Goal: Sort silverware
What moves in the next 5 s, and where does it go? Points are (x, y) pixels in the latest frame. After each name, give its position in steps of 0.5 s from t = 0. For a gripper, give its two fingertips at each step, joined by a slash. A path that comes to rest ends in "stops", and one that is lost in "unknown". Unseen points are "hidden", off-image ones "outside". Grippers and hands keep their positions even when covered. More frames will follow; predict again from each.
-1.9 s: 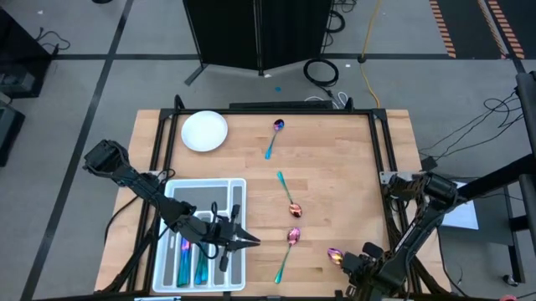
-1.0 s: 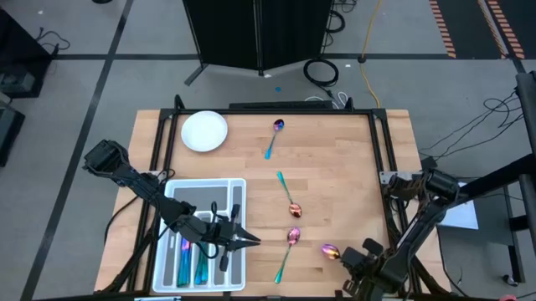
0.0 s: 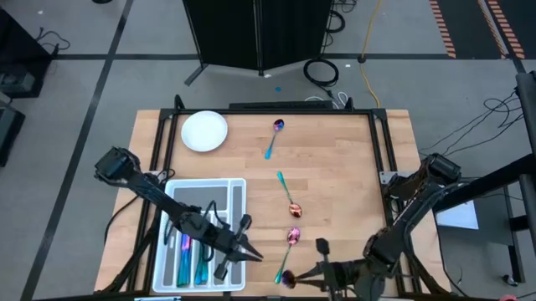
iridescent spoon with teal handle: (292, 281) (279, 275) (266, 269) (263, 268) (263, 267) (264, 266) (266, 260) (257, 249) (232, 241) (219, 243) (217, 247)
robot's left gripper: (262, 260)/(261, 262) (272, 265)/(267, 275) (274, 262)/(267, 277) (273, 267)/(265, 281) (271, 270)/(267, 277) (270, 272)/(270, 272) (269, 267)/(269, 267) (267, 252)/(267, 252) (238, 242)/(238, 242) (214, 238)/(214, 238) (222, 250)/(222, 250)
robot's right gripper: (296, 279)/(296, 279) (279, 277)/(279, 277) (270, 271)/(270, 271) (268, 269)/(268, 269) (267, 269)/(267, 269) (268, 270)/(267, 267) (275, 259)/(273, 247) (280, 253)/(280, 242) (289, 264)/(287, 252) stops

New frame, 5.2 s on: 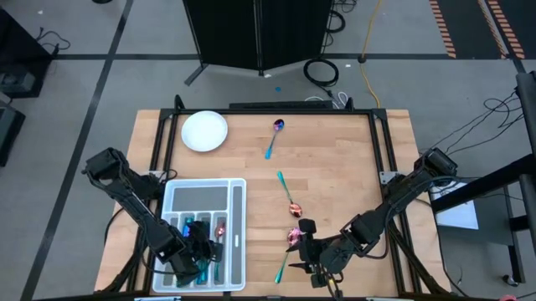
robot's left gripper: (221, 250)/(221, 250) (221, 248)/(222, 248) (221, 250)/(221, 250) (216, 253)/(220, 254) (231, 244)/(234, 246) (249, 218)/(251, 223) (250, 207)/(253, 212) (253, 204)/(255, 209) (254, 203)/(256, 209) (255, 208)/(257, 214) (255, 210)/(257, 216)
robot's right gripper: (288, 264)/(286, 252) (288, 264)/(286, 252) (288, 264)/(286, 252) (288, 264)/(286, 252) (285, 259)/(284, 247) (277, 232)/(279, 221) (272, 181)/(278, 175) (269, 143)/(276, 142) (264, 140)/(271, 138) (268, 139)/(276, 137) (268, 144)/(276, 143)

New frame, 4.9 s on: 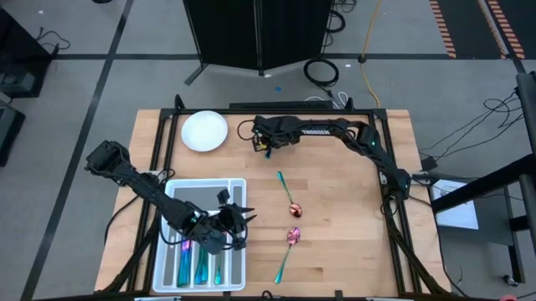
iridescent spoon with blue handle: (273, 139) (274, 137) (277, 139) (291, 156) (305, 174) (302, 211) (285, 243) (275, 240) (273, 236) stops
robot's left gripper: (255, 210)/(257, 215) (256, 210)/(257, 216) (255, 212)/(256, 218) (252, 225)/(253, 232) (266, 271)/(263, 278) (279, 257)/(275, 263) (281, 231)/(278, 238) (277, 237)/(274, 243) (276, 237)/(273, 243) (274, 241)/(273, 244) (274, 241)/(274, 241)
robot's right gripper: (268, 143)/(276, 142) (272, 143)/(274, 143) (273, 134)/(273, 134) (289, 131)/(289, 131) (319, 173)/(319, 173) (308, 223)/(308, 223) (290, 253)/(290, 253) (279, 246)/(279, 246) (276, 243)/(276, 243) (275, 241)/(275, 241) (275, 241)/(273, 238)

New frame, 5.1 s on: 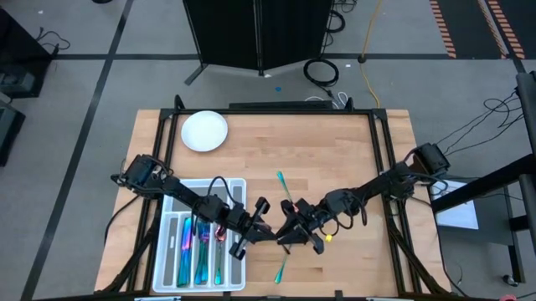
iridescent spoon with blue handle: (272, 235) (271, 227) (259, 218) (244, 224) (231, 237) (221, 250) stops
robot's left gripper: (275, 240)/(275, 240) (276, 230)/(276, 230) (263, 213)/(263, 213) (249, 228)/(249, 228) (227, 239)/(227, 239) (218, 252)/(218, 252) (221, 256)/(221, 256) (219, 256)/(221, 257) (220, 254)/(221, 255) (230, 251)/(231, 252) (246, 241)/(246, 244)
robot's right gripper: (276, 242)/(273, 238) (286, 231)/(280, 223) (289, 217)/(288, 208) (288, 232)/(287, 223) (287, 234)/(286, 224) (287, 235)/(286, 225) (287, 236)/(287, 226) (287, 236)/(287, 226) (287, 236)/(287, 226) (286, 235)/(285, 226) (287, 240)/(285, 231)

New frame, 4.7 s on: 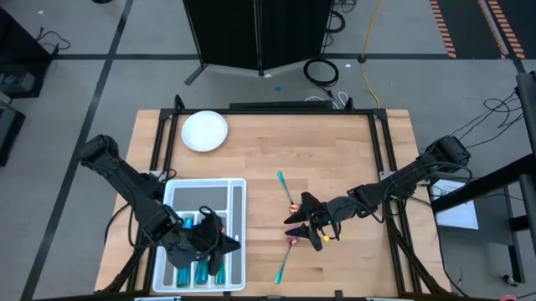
robot's left gripper: (240, 246)/(240, 248) (251, 246)/(250, 249) (253, 249)/(252, 252) (252, 249)/(252, 253) (252, 249)/(252, 253) (252, 249)/(252, 252) (263, 242)/(263, 246) (278, 240)/(280, 248) (285, 246)/(287, 253) (284, 248)/(286, 255) (284, 252)/(284, 252)
robot's right gripper: (285, 232)/(284, 223) (289, 252)/(285, 241) (286, 260)/(281, 250) (288, 258)/(283, 250) (292, 251)/(290, 248) (299, 247)/(299, 247) (303, 248)/(303, 248) (298, 250)/(298, 250) (288, 247)/(288, 247) (286, 243)/(286, 243) (286, 244)/(286, 243)

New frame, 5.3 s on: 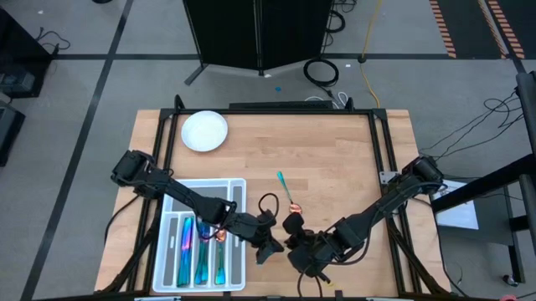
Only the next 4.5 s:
pink spoon with teal handle: (284, 246) (279, 217) (234, 207) (222, 228) (216, 239) (214, 243) (213, 245) (214, 247) (216, 252) (218, 253)
robot's left gripper: (284, 250)/(284, 250) (278, 224)/(278, 224) (237, 215)/(237, 215) (224, 237)/(224, 237) (227, 250)/(227, 250) (219, 253)/(219, 253) (214, 244)/(214, 244) (217, 250)/(217, 250) (216, 249)/(219, 250) (214, 246)/(218, 248)
robot's right gripper: (287, 244)/(285, 241) (316, 253)/(314, 248) (323, 263)/(322, 259) (322, 265)/(321, 261) (321, 268)/(321, 264) (320, 271)/(319, 267) stops

